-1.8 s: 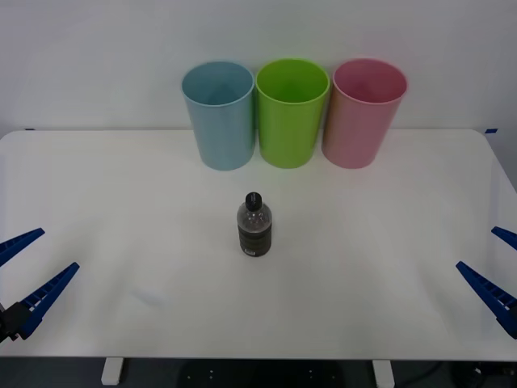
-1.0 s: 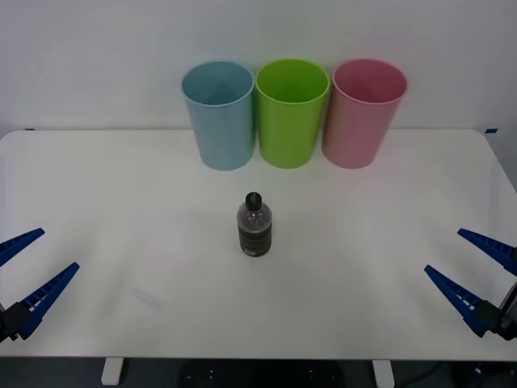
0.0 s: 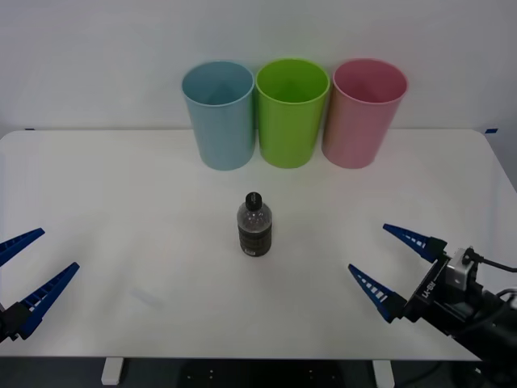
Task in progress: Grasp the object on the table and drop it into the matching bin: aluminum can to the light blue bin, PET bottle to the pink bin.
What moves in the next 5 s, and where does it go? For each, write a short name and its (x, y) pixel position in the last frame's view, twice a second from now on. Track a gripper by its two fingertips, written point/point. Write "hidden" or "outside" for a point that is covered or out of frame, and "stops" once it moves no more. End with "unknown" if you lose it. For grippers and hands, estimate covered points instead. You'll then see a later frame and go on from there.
PET bottle with dark label and black cap: (254, 226) (254, 226) (254, 226) (254, 226) (254, 226) (254, 226) (254, 226) (254, 226) (257, 225) (272, 215) (296, 200)
robot's right gripper: (351, 265)/(383, 228) (327, 260)/(361, 223) (301, 256)/(334, 220) (280, 251)/(311, 217) (258, 249)/(288, 215) (241, 247)/(271, 213) (231, 243)/(261, 210) (238, 234)/(254, 216) (245, 228)/(251, 221) (259, 217)/(265, 210) (280, 202)/(287, 196)

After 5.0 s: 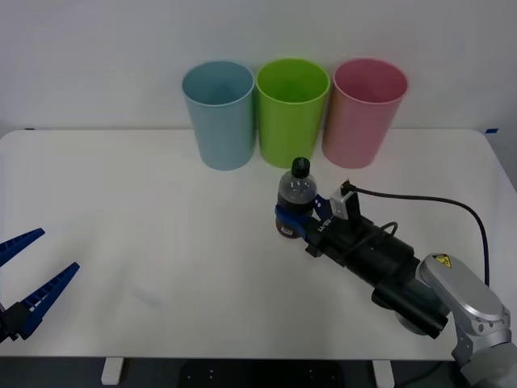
PET bottle with dark label and black cap: (296, 200) (321, 168) (352, 132) (384, 90) (402, 56) (408, 32) (408, 16) (401, 19) (393, 28) (367, 95) hidden
robot's right gripper: (280, 202)/(287, 196) (303, 172)/(310, 167) (330, 131)/(338, 127) (360, 96)/(368, 92) (387, 50)/(395, 47) (395, 27)/(404, 25) (390, 19)/(399, 17) (383, 24)/(393, 22) (375, 24)/(396, 20) (360, 25)/(405, 15) (357, 30)/(401, 18)

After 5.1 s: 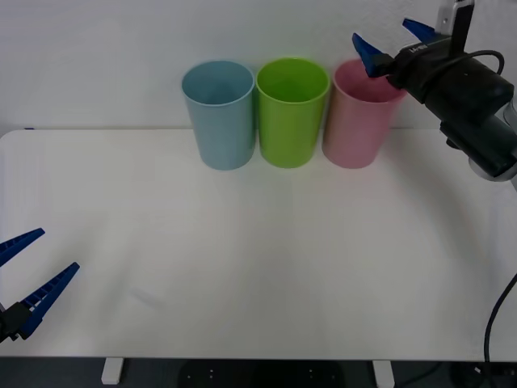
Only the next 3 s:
robot's right gripper: (357, 36)/(402, 22) (359, 68)/(400, 47) (367, 117)/(403, 87) (375, 168)/(406, 131) (387, 204)/(416, 165) (402, 231)/(431, 193) (410, 244)/(440, 205)

